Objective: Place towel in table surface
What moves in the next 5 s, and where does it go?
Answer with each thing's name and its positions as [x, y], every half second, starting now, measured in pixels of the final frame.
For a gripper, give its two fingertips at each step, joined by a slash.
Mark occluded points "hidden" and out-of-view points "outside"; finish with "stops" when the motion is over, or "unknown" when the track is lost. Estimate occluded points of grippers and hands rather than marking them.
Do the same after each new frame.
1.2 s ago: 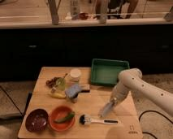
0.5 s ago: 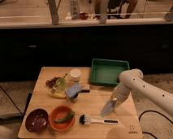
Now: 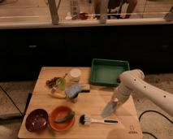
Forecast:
robot's right gripper: [119, 110]/[110, 101] [122, 112]/[109, 98] stops

